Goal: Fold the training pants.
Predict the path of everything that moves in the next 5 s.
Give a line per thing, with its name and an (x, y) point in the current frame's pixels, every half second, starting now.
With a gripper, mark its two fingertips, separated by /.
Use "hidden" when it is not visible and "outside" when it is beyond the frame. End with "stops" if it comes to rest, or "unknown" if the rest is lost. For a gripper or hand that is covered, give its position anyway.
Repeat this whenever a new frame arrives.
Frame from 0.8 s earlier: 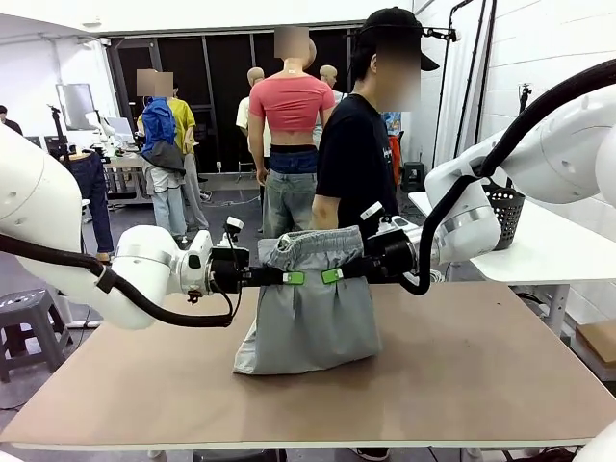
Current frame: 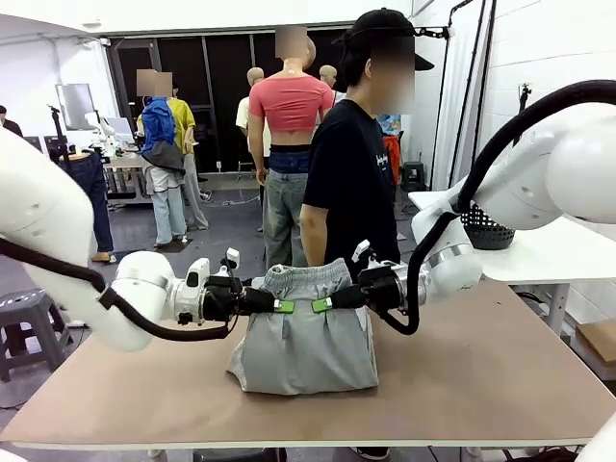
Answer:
robot's left gripper: (294, 310)/(294, 311) (300, 309)/(300, 310) (299, 310)/(299, 311) (304, 301)/(304, 303) (308, 310)/(308, 312) (309, 314)/(309, 316) (309, 314)/(309, 316) (307, 316)/(307, 319) (297, 309)/(292, 324) (265, 289)/(250, 312) (255, 279)/(240, 302)
robot's right gripper: (311, 311)/(312, 309) (315, 309)/(315, 307) (314, 309)/(314, 307) (318, 302)/(318, 300) (322, 311)/(322, 309) (323, 315)/(322, 313) (323, 315)/(322, 312) (324, 318)/(323, 314) (347, 315)/(341, 300) (382, 300)/(368, 283) (392, 285)/(376, 269)

